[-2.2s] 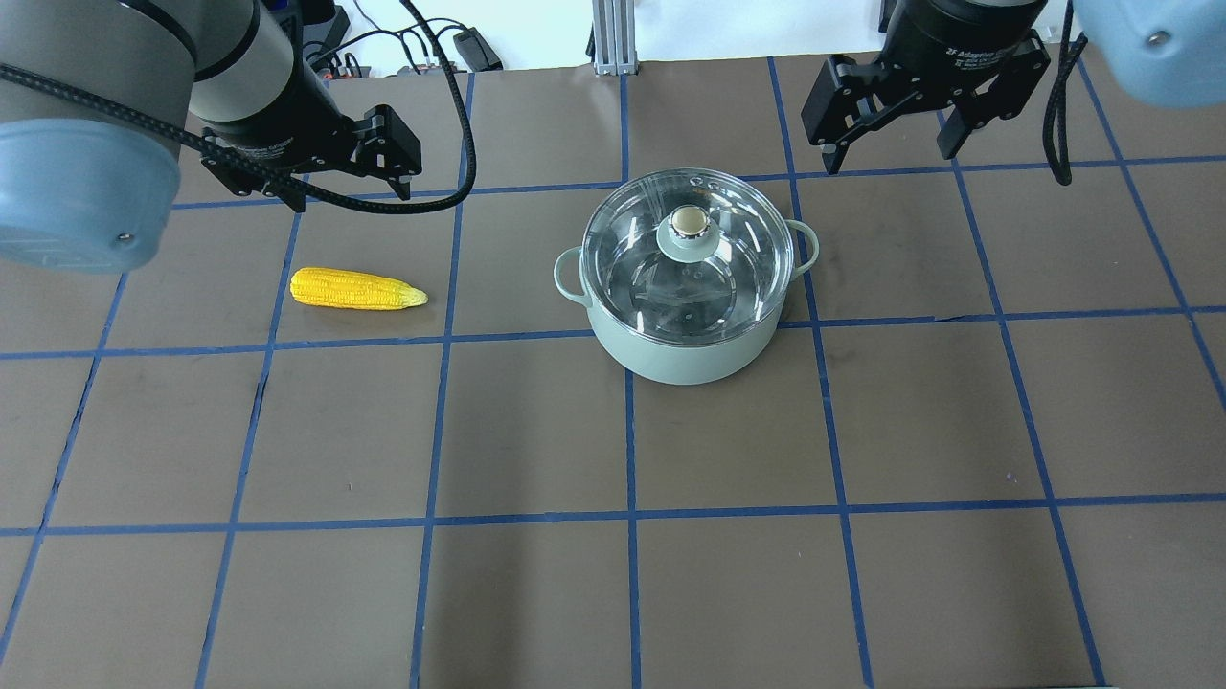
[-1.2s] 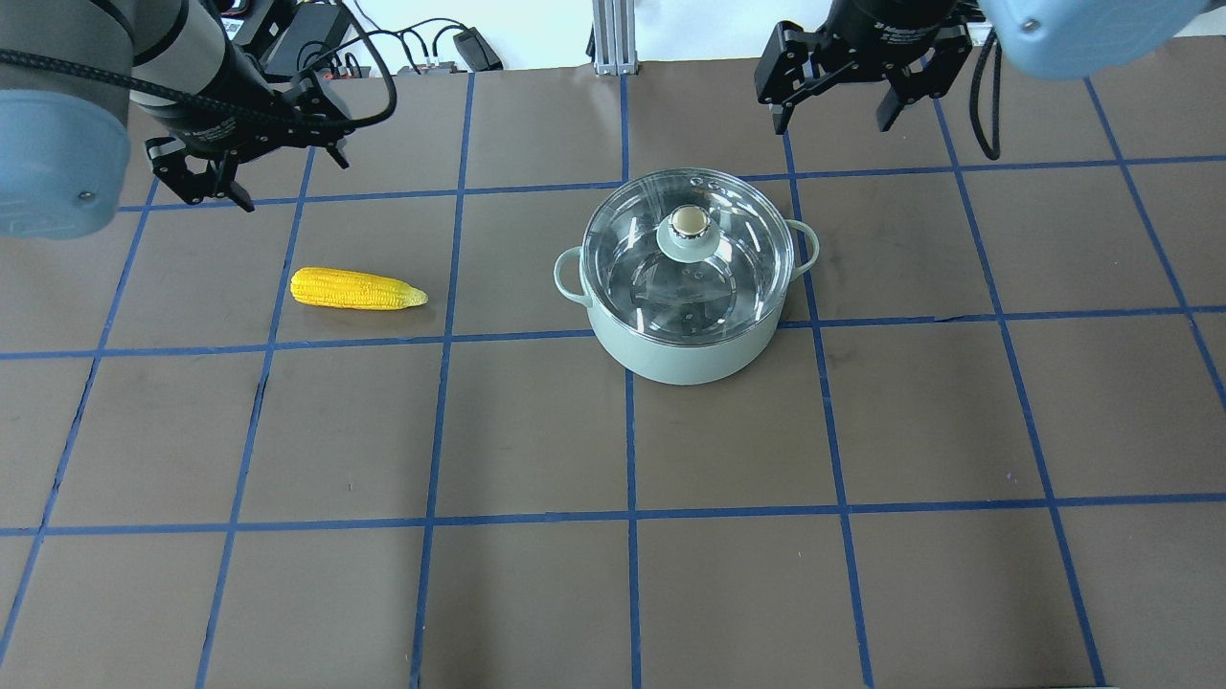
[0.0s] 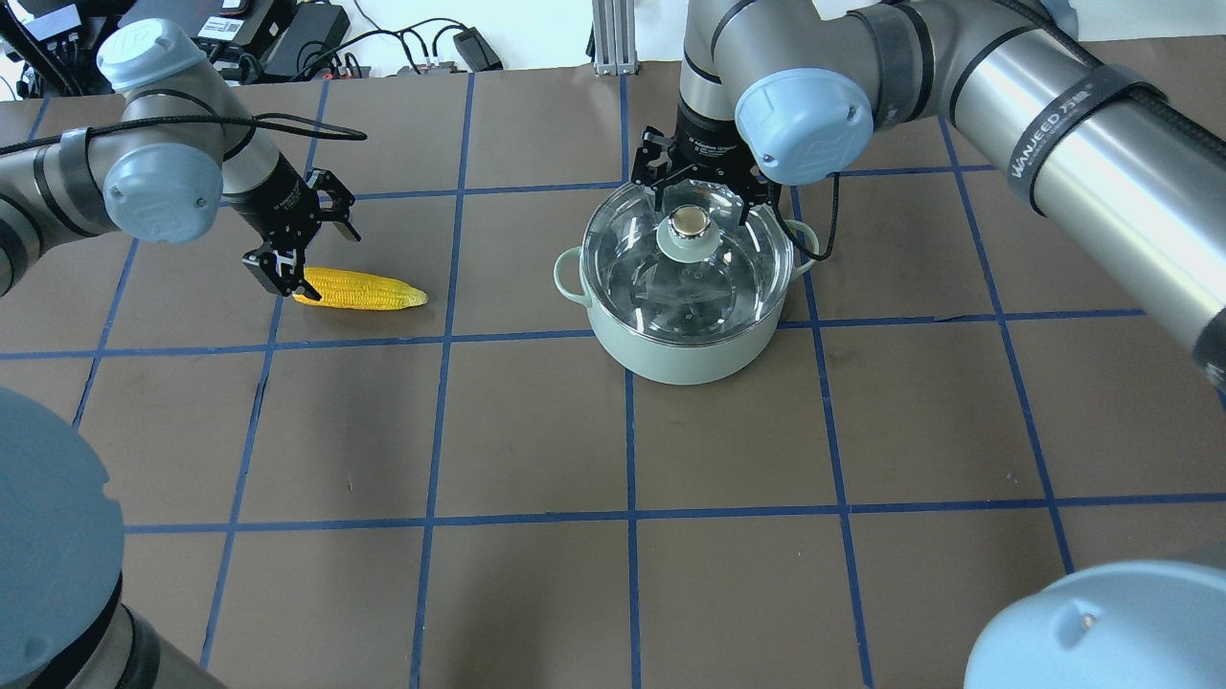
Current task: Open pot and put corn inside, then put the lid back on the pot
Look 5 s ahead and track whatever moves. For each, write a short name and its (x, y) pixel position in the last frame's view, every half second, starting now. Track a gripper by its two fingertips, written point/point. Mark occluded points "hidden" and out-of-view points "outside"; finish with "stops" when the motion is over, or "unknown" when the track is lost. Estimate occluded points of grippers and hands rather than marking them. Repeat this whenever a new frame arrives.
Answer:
yellow corn cob: (356, 289) (356, 289) (356, 289) (358, 286) (358, 267) (351, 232) (429, 204) (550, 181) (653, 199) (693, 233) (695, 248)
glass pot lid with knob: (688, 255) (688, 255) (688, 255) (688, 253) (711, 238) (774, 205) (906, 195) (1073, 197) (1098, 201) stops
robot's left gripper: (317, 295)/(353, 242) (332, 297)/(362, 245) (339, 302)/(367, 251) (346, 307)/(371, 262) (347, 286)/(359, 261) (335, 244)/(344, 221) (415, 207)/(421, 183) (549, 193)/(555, 167) (637, 214)/(642, 186) (673, 250)/(678, 223) (672, 258)/(679, 214)
robot's right gripper: (663, 207)/(739, 221) (659, 212)/(733, 225) (655, 221)/(725, 231) (667, 232)/(713, 236) (670, 220)/(711, 222) (726, 177)/(772, 177) (907, 152)/(957, 147) (1059, 172)/(1107, 164) (1083, 179)/(1129, 167) stops

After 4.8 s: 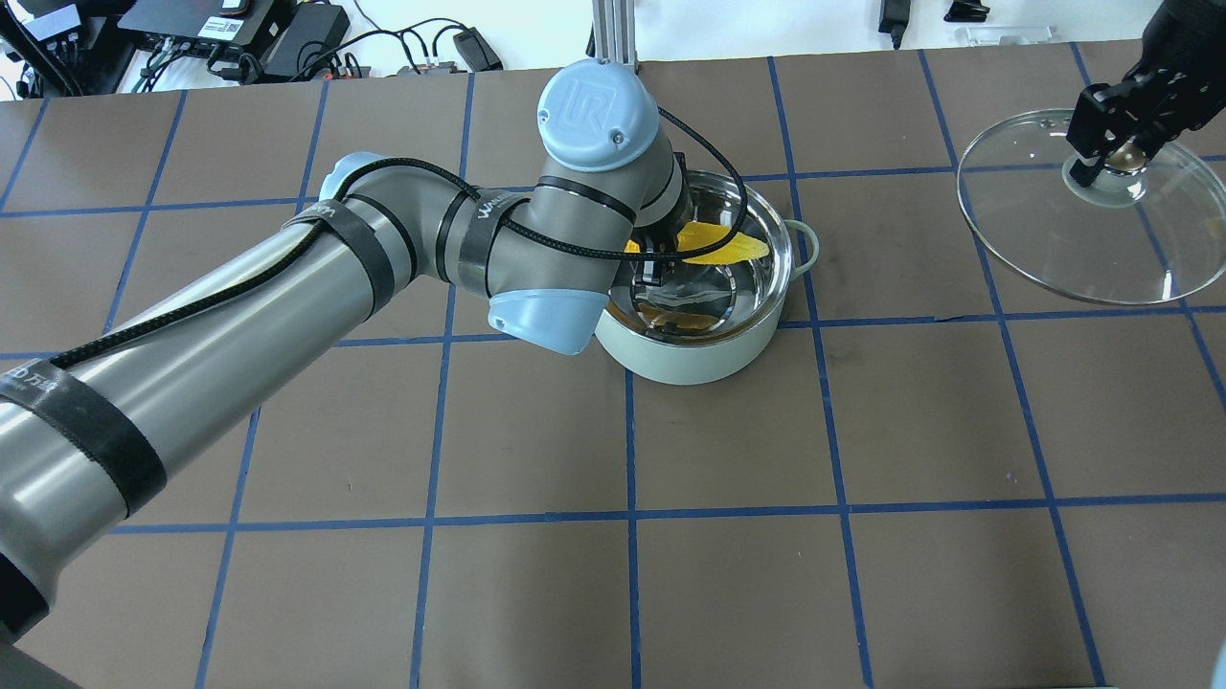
yellow corn cob: (695, 243) (693, 259) (675, 285) stops
glass pot lid with knob: (1096, 205) (1095, 206) (1058, 194) (916, 185) (778, 201) (736, 221) (694, 240) (690, 247) stops
robot's left gripper: (673, 257)/(677, 229) (673, 248)/(688, 171) (640, 222)/(681, 152) (519, 191)/(576, 137) (388, 178)/(458, 136) (319, 197)/(404, 172) (289, 212)/(383, 196) (285, 224)/(380, 209) (289, 224)/(384, 211) stops
robot's right gripper: (1081, 182)/(1126, 171) (1080, 183)/(1125, 172) (1048, 170)/(1095, 160) (902, 158)/(950, 154) (747, 176)/(791, 176) (674, 194)/(717, 196) (672, 213)/(714, 215) (671, 219)/(713, 221) (670, 225)/(712, 227) stops

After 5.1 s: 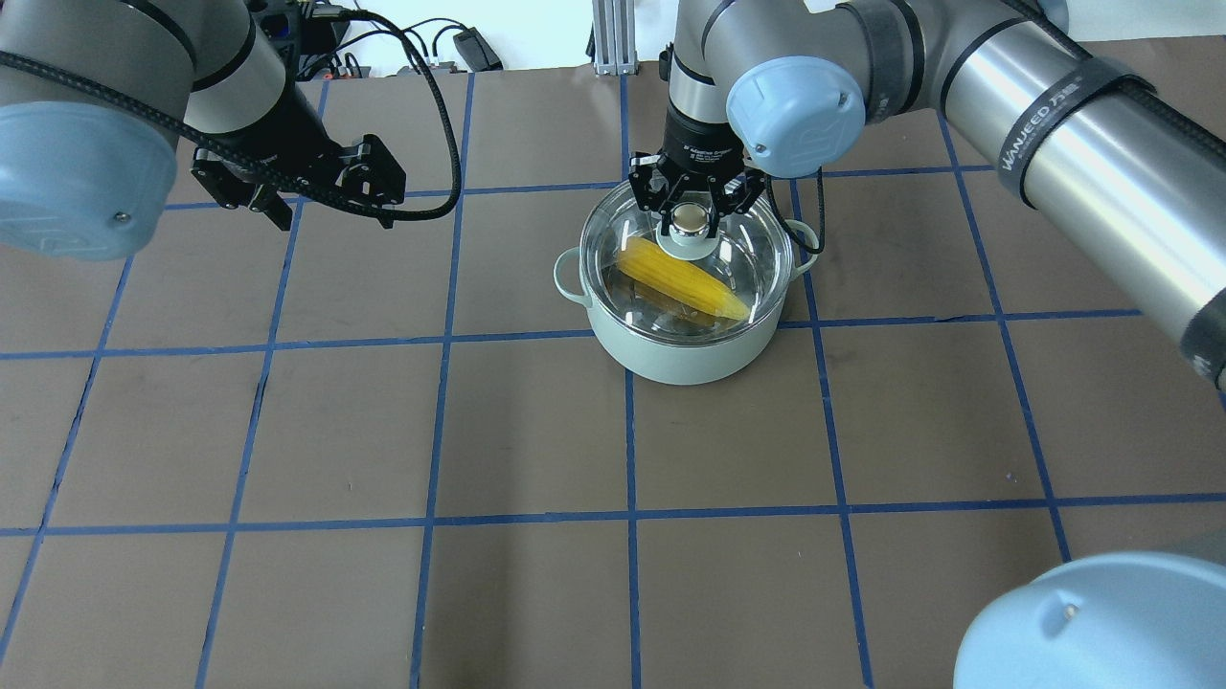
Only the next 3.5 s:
robot's right gripper: (668, 231)/(709, 234) (667, 231)/(712, 234) (652, 215)/(724, 221) (710, 158)/(797, 161) (855, 134)/(961, 124) (883, 127)/(995, 111) (861, 131)/(973, 123) (845, 130)/(958, 123)

